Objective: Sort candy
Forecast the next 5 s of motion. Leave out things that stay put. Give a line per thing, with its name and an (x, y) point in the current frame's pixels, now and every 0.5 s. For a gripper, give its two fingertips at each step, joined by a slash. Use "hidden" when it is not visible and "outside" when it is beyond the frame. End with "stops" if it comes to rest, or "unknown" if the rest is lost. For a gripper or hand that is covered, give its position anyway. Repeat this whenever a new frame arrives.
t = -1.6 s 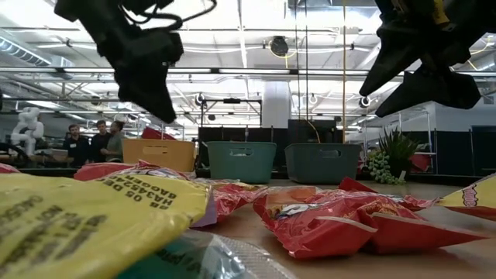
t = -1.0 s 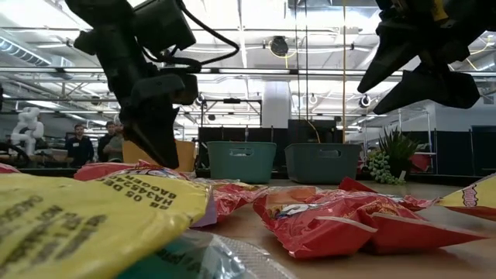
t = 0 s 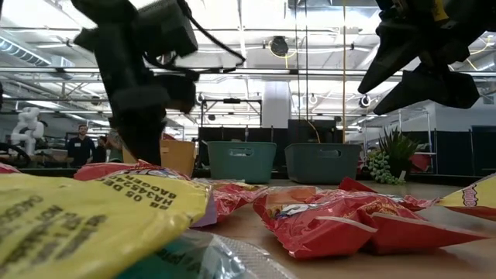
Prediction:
robot's left gripper: (156, 179)/(156, 179) (168, 121)/(168, 121) (223, 105)/(223, 105) (242, 112)/(244, 110) (240, 112)/(243, 110) (240, 112)/(243, 110) (232, 104)/(234, 101) (227, 115)/(227, 112) (210, 161)/(208, 161) (207, 186)/(204, 188) (204, 192)/(203, 192)

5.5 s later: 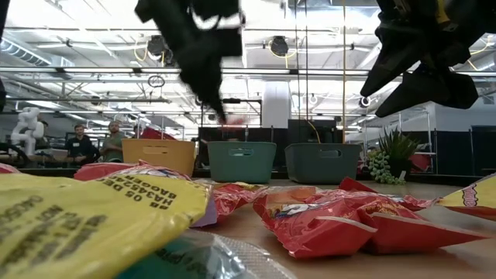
small red wrapped candy: (232, 123) (237, 102) hidden hidden hidden hidden hidden hidden hidden hidden hidden
yellow Starburst packet: (474, 198) (474, 198) (474, 198) (474, 198) (474, 198) (474, 198) (475, 203) (475, 211) (475, 205) (476, 153) (315, 58)
robot's left gripper: (227, 119)/(227, 119) (233, 102)/(234, 102) (231, 108)/(234, 106) (233, 101)/(235, 99) (215, 98)/(217, 93) (163, 122)/(164, 116) (122, 97)/(118, 86) (122, 69)/(118, 58) (122, 66)/(117, 55) stops
robot's right gripper: (363, 97)/(377, 115) (363, 97)/(376, 115) (359, 100)/(373, 117) (358, 99)/(372, 116) (357, 97)/(356, 110) (383, 33)/(363, 50) outside/(433, 77) outside/(482, 206) outside outside (302, 59)/(302, 59)

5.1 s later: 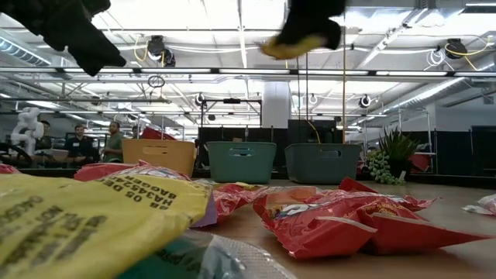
small yellow candy packet: (236, 188) (236, 188) (236, 188) (236, 188) (236, 188) (236, 188) (236, 188) (236, 188) (229, 186) (224, 182) (217, 120)
small red wrapped candy: (324, 193) (324, 193) (324, 193) (324, 193) (324, 193) (324, 193) (324, 193) (324, 193) (324, 193) (324, 193) (342, 193)
red Skittles packet: (383, 198) (383, 198) (383, 198) (383, 198) (383, 198) (383, 198) (383, 198) (383, 198) (383, 198) (383, 198) (405, 201)
orange candy in clear wrapper: (288, 197) (288, 197) (288, 197) (288, 197) (288, 197) (288, 197) (288, 197) (288, 197) (288, 197) (288, 197) (306, 197)
robot's right gripper: (279, 55)/(279, 56) (193, 55)/(193, 55) (172, 97)/(177, 99) (166, 98)/(182, 105) (183, 88)/(198, 97) (209, 81)/(224, 88) (217, 101)/(234, 107) (223, 175)/(248, 176) (233, 196)/(246, 195) (240, 195)/(240, 195) (269, 107)/(269, 107)

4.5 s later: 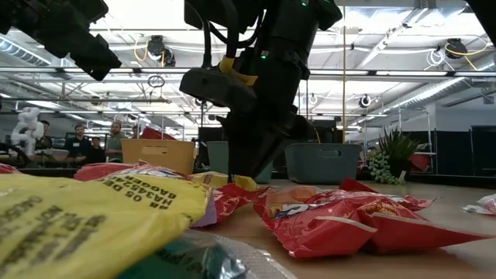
small yellow candy packet: (223, 182) (217, 116) (211, 50) hidden hidden hidden hidden hidden hidden hidden hidden
small red wrapped candy: (324, 193) (343, 193) (363, 193) stops
red Skittles packet: (383, 198) (406, 201) (430, 205) stops
orange candy in clear wrapper: (288, 197) (308, 197) (327, 197) stops
robot's right gripper: (240, 195)/(240, 195) (267, 98)/(267, 98) (215, 56)/(215, 56) (170, 106)/(170, 106) (162, 116)/(173, 122) (160, 116)/(173, 126) (195, 92)/(206, 99) (244, 77)/(254, 84) (329, 79)/(340, 90) (346, 147)/(358, 154) (358, 210)/(370, 207)

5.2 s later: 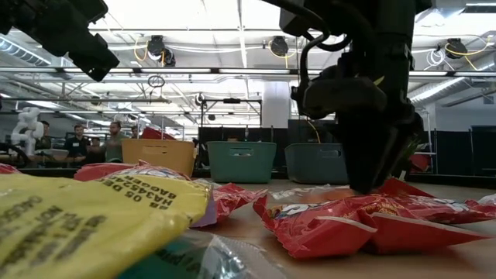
small red wrapped candy: (361, 194) (310, 121) (270, 62) hidden hidden hidden hidden hidden hidden hidden hidden
red Skittles packet: (429, 204) (429, 204) (429, 204) (429, 204) (429, 204) (429, 204) (429, 204) (429, 204) (429, 204) (442, 207) (401, 161)
robot's right gripper: (360, 207)/(369, 205) (345, 125)/(346, 126) (255, 64)/(255, 64) (232, 106)/(233, 106) (227, 108)/(239, 116) (228, 108)/(246, 119) (284, 70)/(300, 80) (356, 62)/(374, 73) (370, 126)/(398, 141) (405, 239)/(437, 238) (414, 181)/(416, 182)

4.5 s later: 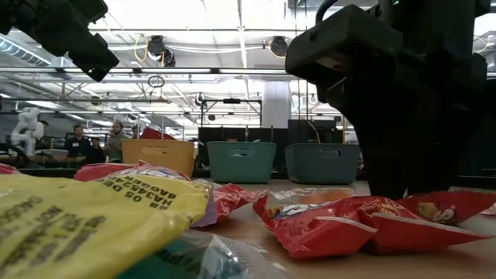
red Skittles packet: (442, 207) (401, 161) (359, 116) (327, 102) (309, 138) (305, 145) stops
robot's left gripper: (116, 63)/(106, 52) (116, 62)/(105, 52) (117, 61)/(106, 50) (119, 58)/(108, 47) (119, 58)/(109, 48) (121, 60)/(111, 49) (128, 64)/(120, 56) (132, 70)/(122, 55) (141, 98)/(141, 86) (136, 123)/(145, 116) (129, 128)/(138, 119)
robot's right gripper: (405, 239)/(437, 238) (414, 181)/(416, 182) (363, 76)/(363, 76) (320, 99)/(320, 99) (311, 114)/(322, 114) (307, 113)/(323, 113) (331, 76)/(350, 82) (372, 88)/(397, 102) (403, 93)/(423, 104) (446, 61)/(445, 78) (493, 61)/(469, 91)

